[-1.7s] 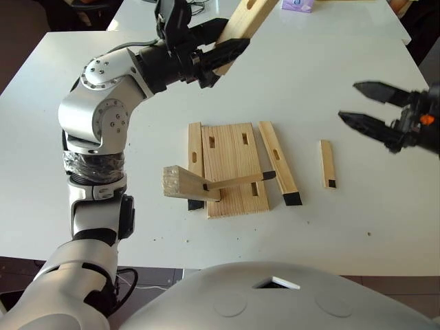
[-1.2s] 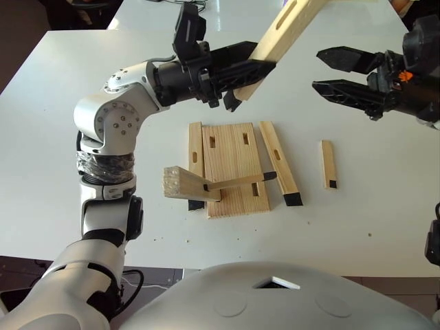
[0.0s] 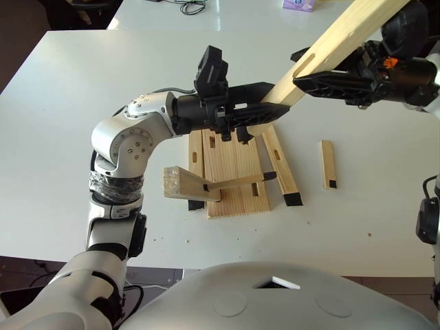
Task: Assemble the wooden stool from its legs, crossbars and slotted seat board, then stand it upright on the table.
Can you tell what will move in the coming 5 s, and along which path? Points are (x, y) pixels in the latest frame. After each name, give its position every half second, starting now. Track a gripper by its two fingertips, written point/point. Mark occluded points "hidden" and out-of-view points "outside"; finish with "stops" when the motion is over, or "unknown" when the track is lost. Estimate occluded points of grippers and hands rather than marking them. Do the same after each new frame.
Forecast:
wooden leg with black tip: (326, 53) (334, 58) (342, 47) (342, 57) (330, 105) (317, 153) (311, 173) (309, 173) (307, 173) (304, 174) (300, 174)
left gripper: (276, 86)/(290, 108) (279, 93)/(292, 116) (252, 89)/(264, 116) (229, 91)/(241, 120) (224, 105)/(234, 134) (220, 119)/(227, 148) (220, 126)/(226, 154) (223, 127)/(229, 156) (227, 128)/(231, 157) (229, 128)/(233, 158) (230, 129)/(235, 158)
right gripper: (290, 58)/(293, 81) (291, 69)/(293, 93) (305, 51)/(302, 74) (310, 54)/(304, 77) (298, 100)/(293, 124) (286, 146)/(282, 170) (280, 166)/(278, 190) (278, 168)/(277, 192) (276, 170)/(277, 193) (273, 171)/(275, 194) (270, 172)/(272, 195)

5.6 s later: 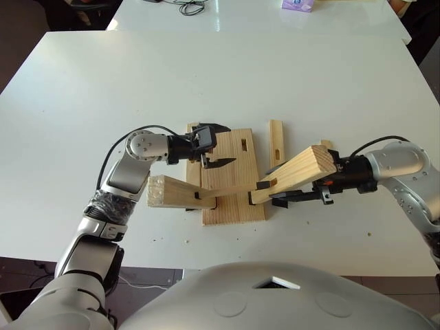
slotted wooden seat board: (229, 175) (226, 176) (221, 174) (216, 170) (225, 164) (239, 157) (241, 156) (238, 157) (235, 158) stops
wooden leg with taped foot: (179, 194) (175, 198) (165, 199) (158, 191) (168, 176) (187, 158) (190, 155) (188, 159) (186, 162) stops
wooden leg with black tip: (295, 175) (286, 175) (274, 171) (263, 164) (271, 160) (286, 155) (289, 157) stops
thin wooden crossbar: (232, 190) (230, 190) (221, 189) (213, 183) (222, 174) (236, 164) (239, 163) (237, 165) stops
wooden leg with black tip: (194, 166) (189, 167) (184, 167) (181, 168) stops
wooden leg with black tip: (278, 164) (278, 164) (278, 164) (278, 164) (279, 164) (279, 164) (277, 164) (282, 160) (288, 156) (291, 154) (291, 154)
left gripper: (231, 130)/(236, 159) (237, 127)/(243, 155) (241, 117)/(249, 143) (242, 101)/(253, 125) (220, 90)/(235, 112) (207, 80)/(223, 103) (203, 82)/(219, 105) (206, 99)/(223, 122) (210, 116)/(227, 138) (209, 122)/(227, 142) (203, 111)/(221, 129)
right gripper: (266, 173)/(269, 196) (259, 173)/(262, 196) (249, 170)/(253, 194) (243, 166)/(245, 188) (251, 160)/(252, 181) (267, 156)/(265, 175) (269, 156)/(267, 176) (284, 158)/(275, 178) (299, 159)/(284, 180) (318, 118)/(300, 134) (344, 14)/(326, 16)

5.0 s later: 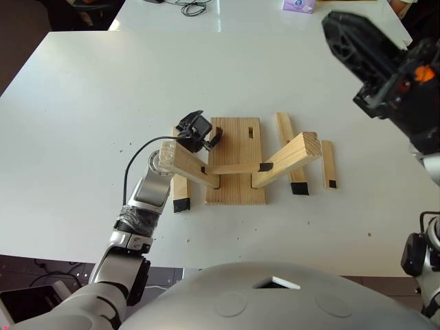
left gripper: (203, 111)/(221, 129) (200, 109)/(220, 128) (199, 109)/(220, 127) (201, 109)/(222, 127) (206, 92)/(224, 110) (222, 78)/(229, 99) (245, 112)/(239, 135) (249, 143)/(244, 162) (252, 145)/(247, 164) (255, 147)/(250, 166) (254, 149)/(250, 167)
right gripper: (344, 14)/(326, 16) (377, 0)/(349, 0) outside (311, 8)/(281, 21) (334, 12)/(301, 31) (386, 21)/(353, 28) (352, 53)/(318, 72) (344, 56)/(308, 77) (336, 58)/(301, 81) (329, 61)/(293, 85) (324, 61)/(287, 88)

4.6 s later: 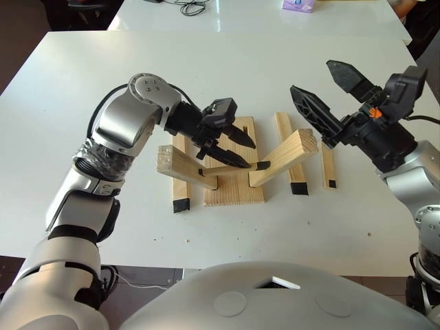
slotted wooden seat board: (232, 160) (232, 160) (232, 160) (234, 153) (237, 136) (235, 129) stops
wooden leg with taped foot: (185, 167) (185, 167) (187, 167) (194, 156) (211, 133) (214, 127) (216, 128) (219, 128) stops
wooden leg with black tip: (285, 157) (286, 157) (287, 157) (287, 144) (288, 109) (286, 99) (288, 99) stops
thin wooden crossbar: (235, 168) (235, 168) (236, 168) (240, 157) (249, 129) (249, 122) (251, 122) stops
left gripper: (256, 148)/(250, 166) (254, 149)/(250, 167) (254, 149)/(251, 166) (255, 138)/(255, 153) (257, 108)/(262, 121) (243, 78)/(253, 86) (230, 42)/(242, 47) (217, 7)/(232, 8) (189, 31)/(205, 35) (176, 65)/(193, 73) (186, 95)/(202, 105)
right gripper: (327, 61)/(291, 86) (324, 61)/(287, 89) (324, 62)/(286, 90) (333, 47)/(294, 68) (359, 8)/(317, 13) (337, 20)/(305, 20) (292, 53)/(271, 53) (247, 86)/(237, 86) (291, 37)/(276, 37) (322, 18)/(305, 21) (311, 58)/(302, 65)

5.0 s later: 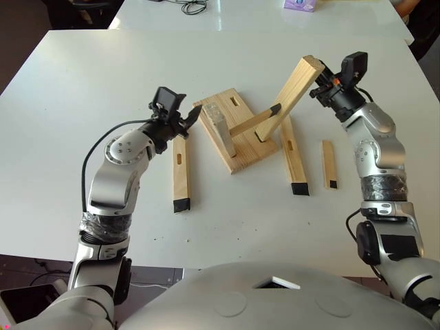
slotted wooden seat board: (235, 129) (234, 131) (231, 134) (228, 135) (229, 135) (233, 136) (240, 137) (243, 137) stops
wooden leg with taped foot: (220, 129) (214, 131) (201, 133) (192, 133) (189, 132) (191, 130) (200, 129) (206, 130) (206, 130) (205, 129) (202, 122)
wooden leg with black tip: (290, 98) (288, 101) (281, 109) (276, 115) (275, 117) (279, 122) (289, 127) (295, 125) (295, 125) (294, 125) (290, 126)
thin wooden crossbar: (253, 122) (249, 124) (241, 129) (234, 132) (233, 133) (235, 135) (244, 136) (249, 135) (249, 135) (248, 135) (245, 133)
left gripper: (186, 95)/(202, 105) (186, 111)/(200, 121) (173, 106)/(188, 113) (169, 99)/(187, 106) (173, 105)/(192, 111) (179, 107)/(199, 114) (177, 107)/(196, 113) (163, 107)/(181, 110) (153, 102)/(170, 104) (140, 93)/(159, 95) (179, 85)/(197, 87)
right gripper: (311, 58)/(302, 65) (290, 75)/(284, 78) (295, 90)/(287, 96) (291, 91)/(284, 97) (288, 85)/(280, 93) (287, 87)/(279, 96) (312, 99)/(301, 104) (350, 105)/(334, 104) (365, 109)/(344, 106) (383, 107)/(353, 103) (326, 91)/(297, 93)

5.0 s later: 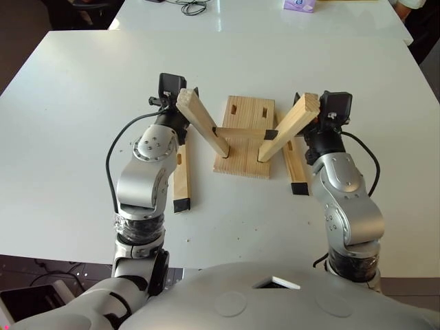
slotted wooden seat board: (246, 136) (254, 145) (260, 151) (260, 151) (260, 151) (260, 151) (262, 151) (261, 146) (258, 142) (256, 138) (252, 145)
wooden leg with taped foot: (202, 122) (211, 131) (219, 138) (219, 138) (219, 138) (219, 138) (221, 137) (216, 123) (212, 102) (212, 81) (221, 77)
wooden leg with black tip: (290, 126) (303, 141) (313, 152) (313, 152) (313, 152) (313, 152) (316, 151) (300, 148) (266, 140) (226, 129) (207, 126)
thin wooden crossbar: (245, 133) (255, 144) (263, 153) (263, 153) (263, 153) (263, 153) (264, 153) (255, 144) (238, 125) (220, 104) (218, 103)
wooden leg with black tip: (291, 154) (294, 155) (299, 156) (307, 158) (311, 162) stops
left gripper: (179, 85)/(197, 87) (195, 99)/(213, 106) (207, 112)/(226, 120) (204, 117)/(219, 126) (202, 133)/(212, 144) (220, 168)/(228, 179) (236, 178)/(244, 188) (230, 162)/(238, 173) (222, 135)/(231, 148) (218, 110)/(230, 126) (202, 84)/(218, 96)
right gripper: (326, 91)/(297, 93) (319, 109)/(294, 115) (314, 126)/(293, 136) (319, 125)/(299, 139) (321, 111)/(301, 128) (313, 96)/(295, 114) (293, 98)/(280, 117) (284, 101)/(276, 122) (282, 106)/(277, 127) (278, 113)/(275, 134) (276, 123)/(274, 145)

